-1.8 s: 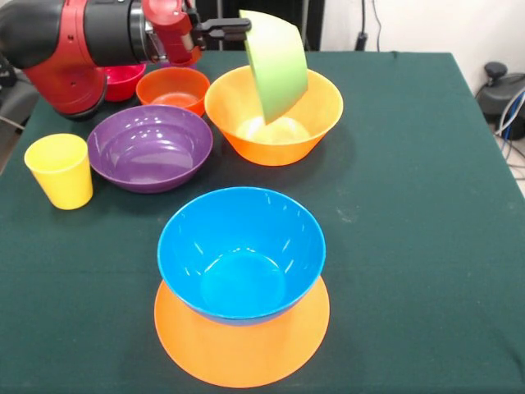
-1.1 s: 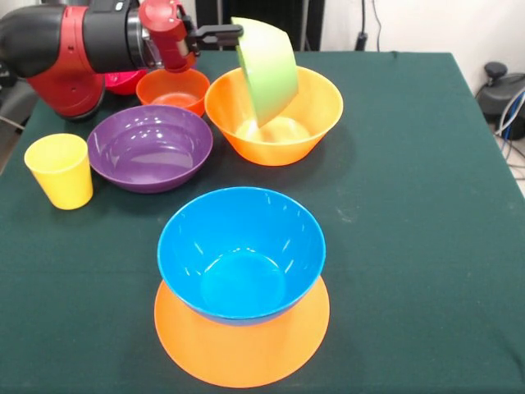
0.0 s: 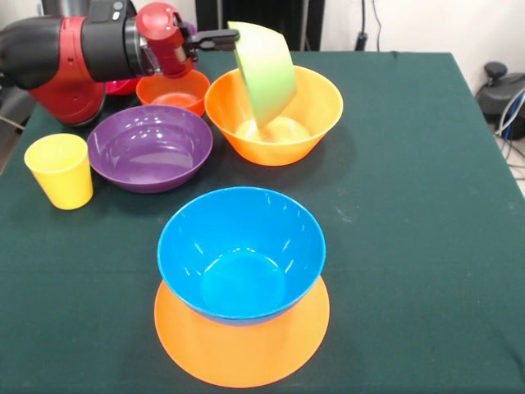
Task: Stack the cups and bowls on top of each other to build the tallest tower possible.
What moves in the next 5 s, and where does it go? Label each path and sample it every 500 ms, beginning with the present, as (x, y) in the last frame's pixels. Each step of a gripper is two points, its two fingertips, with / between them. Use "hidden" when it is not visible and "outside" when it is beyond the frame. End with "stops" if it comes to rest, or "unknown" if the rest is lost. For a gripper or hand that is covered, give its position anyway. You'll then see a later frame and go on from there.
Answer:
green bowl: (264, 72) (262, 64) (259, 64) (258, 63) (255, 65) (254, 67) (254, 67) (260, 53) (289, 29) (329, 17) (347, 11)
small dark orange bowl: (173, 95) (173, 95) (173, 95) (173, 95) (173, 95) (173, 95) (173, 95) (173, 95) (177, 95) (191, 92) (204, 88)
gripper: (237, 37)/(237, 37) (235, 29)/(235, 29) (233, 30)/(233, 30) (232, 29)/(232, 29) (229, 30)/(229, 30) (225, 35)/(225, 35) (225, 35)/(225, 35) (228, 23)/(228, 23) outside outside outside

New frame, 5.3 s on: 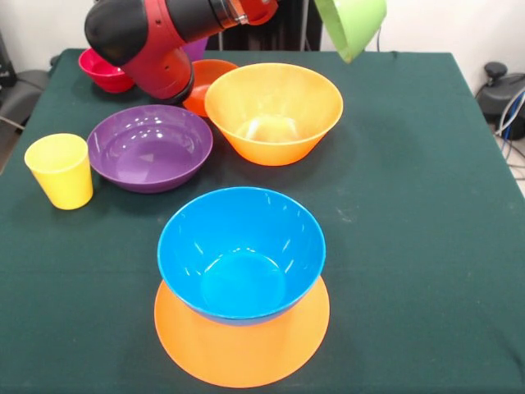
green bowl: (349, 10) (349, 11) (349, 16) (350, 27) (350, 32) (351, 37) (353, 48) (352, 51) (352, 50) (347, 41) (336, 33)
small dark orange bowl: (205, 87) (205, 86) (206, 85) (206, 84) (205, 82) (202, 80) (196, 78) (195, 78) (195, 78) (196, 78) (223, 81)
shallow purple bowl: (150, 149) (150, 149) (150, 150) (150, 151) (150, 152) (149, 155) stops
gripper: outside outside outside outside outside outside (325, 9)/(325, 9) (325, 10)/(325, 10) (325, 8)/(325, 8) outside outside

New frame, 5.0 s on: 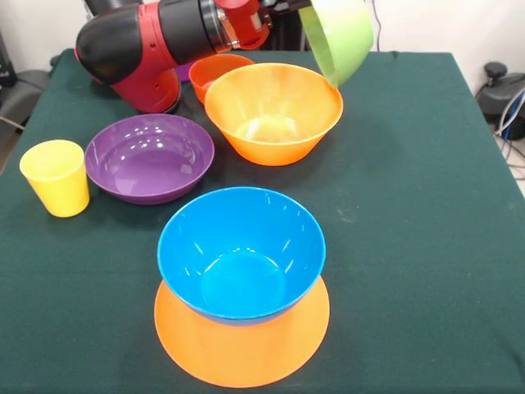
green bowl: (336, 33) (332, 35) (332, 35) (332, 35) (318, 38) (314, 51) (375, 76) (367, 85) stops
gripper: outside outside outside outside outside outside outside outside (323, 6)/(322, 28) outside/(279, 22) outside/(236, 10)

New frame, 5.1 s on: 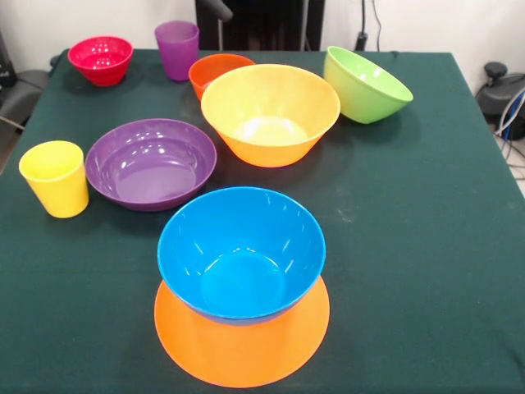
gripper: outside/(230, 10) (287, 17)/(262, 35) (329, 91)/(302, 96) (310, 113)/(284, 112) (265, 116)/(242, 112) (262, 109)/(239, 105) (280, 91)/(256, 88) (323, 99)/(297, 94) (343, 124)/(318, 119) (318, 142)/(295, 135) (298, 148)/(277, 139)

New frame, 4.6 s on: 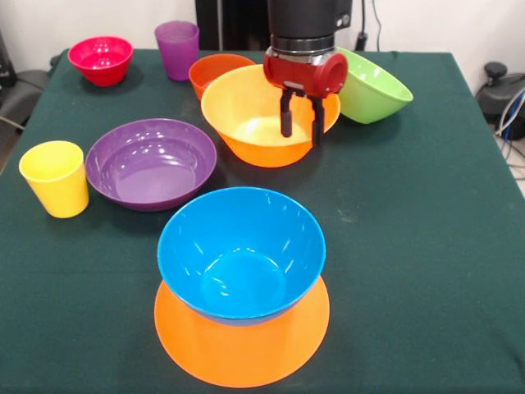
green bowl: (367, 85) (365, 85) (353, 91) stops
large orange bowl: (271, 115) (269, 115) (251, 117) (243, 118) (243, 118) (245, 116) (247, 118) (245, 120) (241, 120) (243, 120) (254, 112)
shallow purple bowl: (151, 165) (150, 165) (143, 170) (139, 173) (139, 173) stops
yellow cup: (56, 178) (55, 178) (46, 179) (41, 180) (40, 180) (40, 180) (40, 180) (37, 181) stops
gripper: (315, 143)/(293, 136) (292, 147)/(277, 141) (282, 146)/(282, 146) (278, 145)/(278, 145) (276, 144)/(276, 144) (272, 154)/(272, 154) (280, 164)/(260, 155) (278, 166)/(263, 158) (277, 163)/(267, 158) (284, 150)/(276, 146) (294, 108)/(294, 108)

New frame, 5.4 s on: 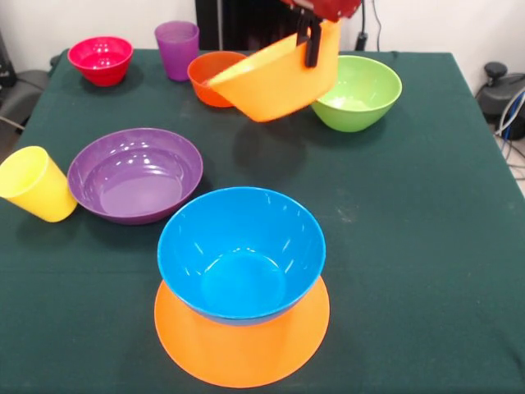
large orange bowl: (276, 72) (272, 43) (240, 44) (209, 58) (192, 76) (179, 92) (161, 125) (179, 162) (212, 196) (239, 195) (255, 194)
gripper: (307, 63)/(307, 63) (308, 30)/(308, 30) (278, 21)/(278, 21) (248, 41)/(248, 41) (237, 66)/(237, 66) (245, 89)/(245, 89) (225, 122)/(225, 122) (232, 184)/(232, 184) (286, 214)/(286, 214) (334, 215)/(334, 215) (342, 215)/(342, 215)

